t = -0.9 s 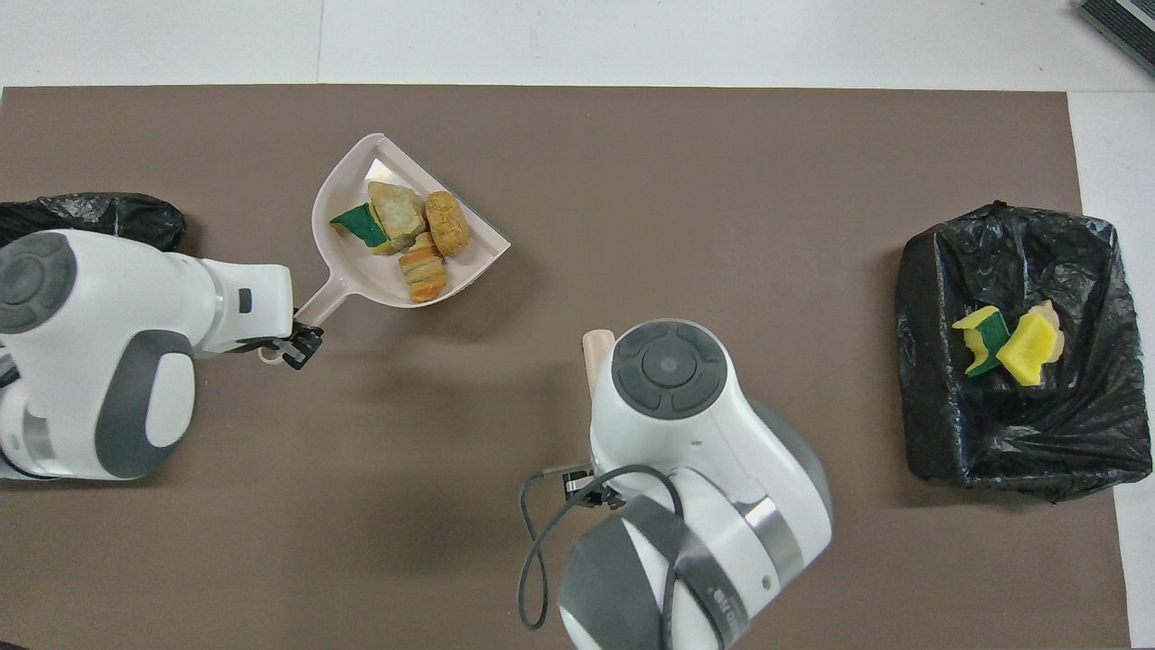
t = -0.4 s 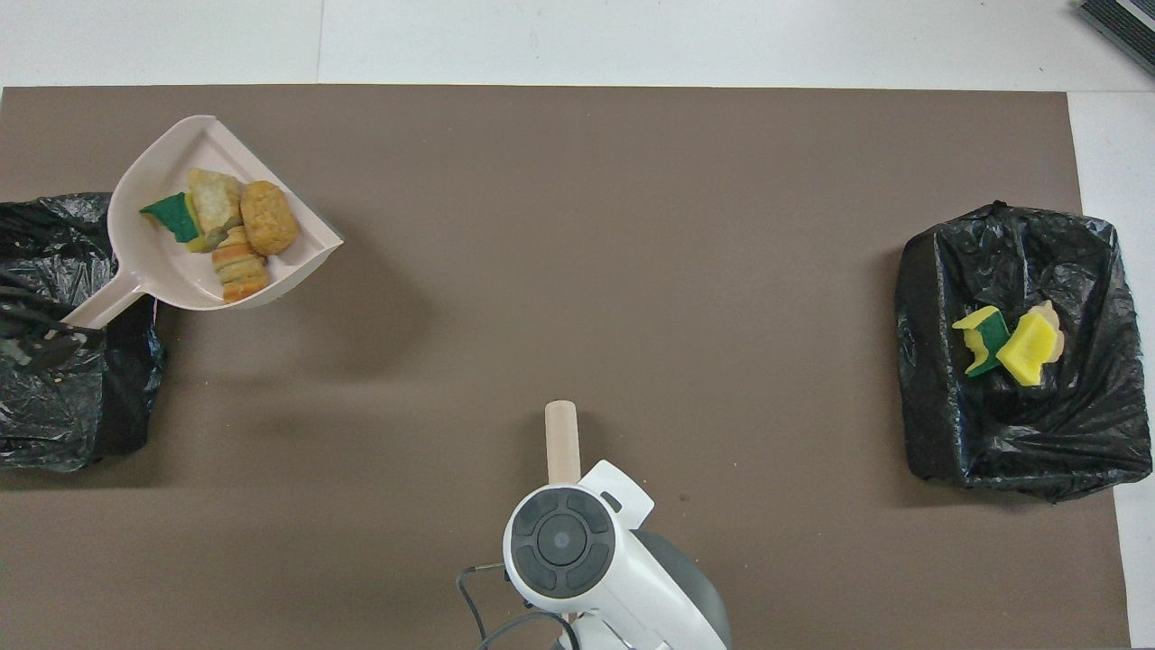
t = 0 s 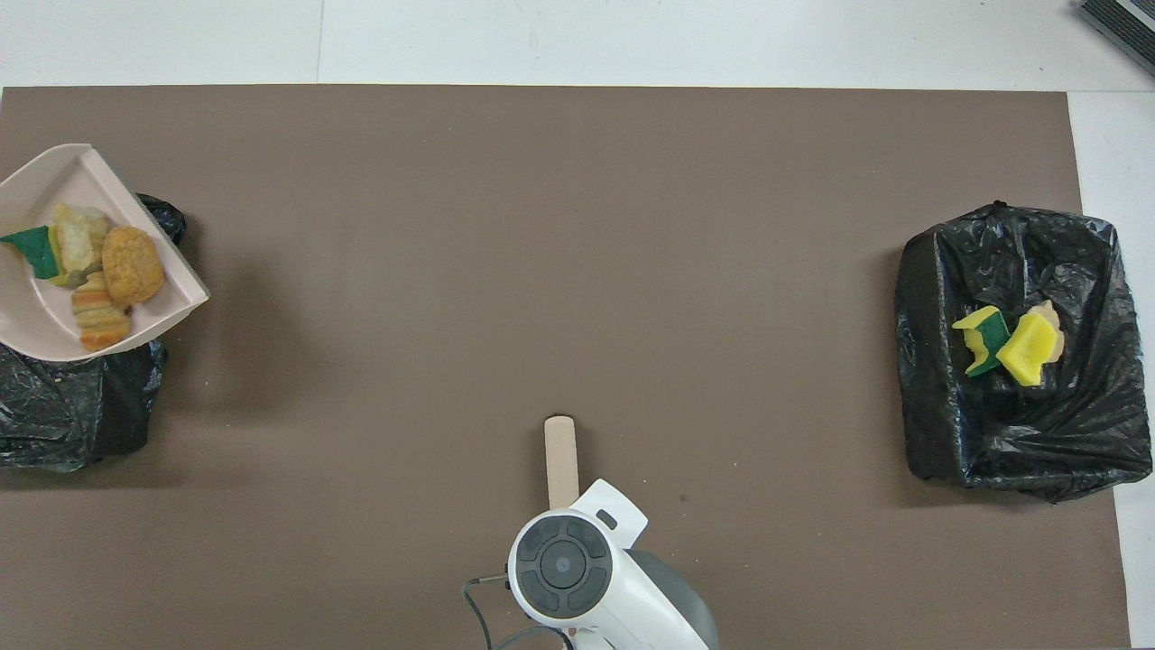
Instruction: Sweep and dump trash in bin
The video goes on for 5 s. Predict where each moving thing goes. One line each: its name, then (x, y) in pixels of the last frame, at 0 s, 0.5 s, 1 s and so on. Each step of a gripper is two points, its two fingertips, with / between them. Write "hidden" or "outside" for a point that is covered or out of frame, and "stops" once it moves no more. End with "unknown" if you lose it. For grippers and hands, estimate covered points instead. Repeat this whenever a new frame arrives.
beige dustpan: (76, 260) (0, 298) (0, 304) (0, 307) hidden hidden (40, 199) (236, 146) (437, 158) (556, 202) (595, 232)
pale bread chunk: (78, 240) hidden hidden (10, 309) (19, 311) (8, 316) (6, 316) (5, 316) hidden (5, 316) (5, 316)
golden brown nugget: (132, 264) (12, 314) (20, 345) (45, 370) (74, 379) stops
striped croissant piece: (99, 314) hidden hidden hidden (40, 415) (35, 411) (33, 410) (32, 410) hidden (32, 410) (32, 410)
robot's left gripper: outside outside outside outside outside outside outside (127, 248)/(100, 225) (417, 278)/(389, 272) (565, 304)/(541, 302) (597, 324)/(575, 323)
robot's right gripper: (583, 570)/(560, 572) (623, 549)/(546, 551) (699, 487)/(611, 501) (779, 436)/(686, 454) (811, 415)/(716, 429) (932, 361)/(832, 366) (1099, 330)/(988, 318) (1138, 330)/(1027, 313) (1126, 325)/(1017, 307) (1106, 306)/(1003, 291) (1104, 302)/(1002, 294)

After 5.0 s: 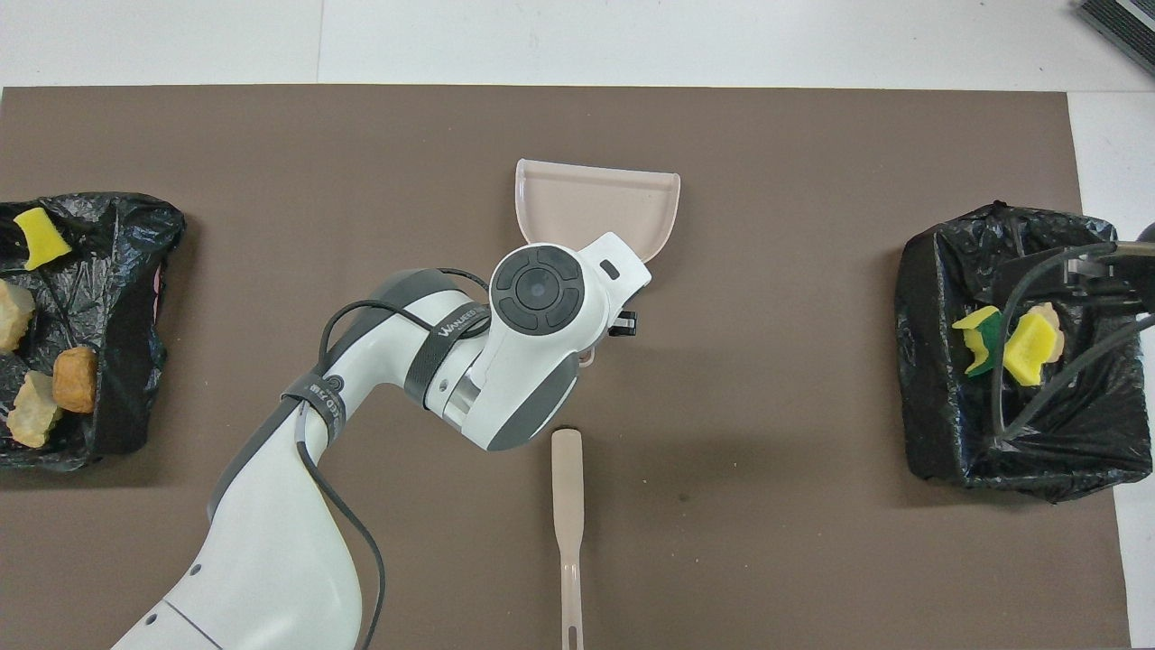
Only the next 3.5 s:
robot's left gripper: (597, 323)/(575, 322) (606, 322)/(562, 322) (517, 271)/(446, 282) (371, 280)/(292, 284) (200, 289)/(111, 289) (94, 312)/outside (78, 351)/outside (77, 351)/outside
robot's right gripper: (1103, 303)/(1001, 293) (1103, 300)/(1002, 298) (1101, 302)/(1000, 301) (1100, 302)/(999, 301) (1100, 302)/(999, 301) (1100, 306)/(999, 304) (1099, 321)/(998, 320) (1099, 321)/(998, 320)

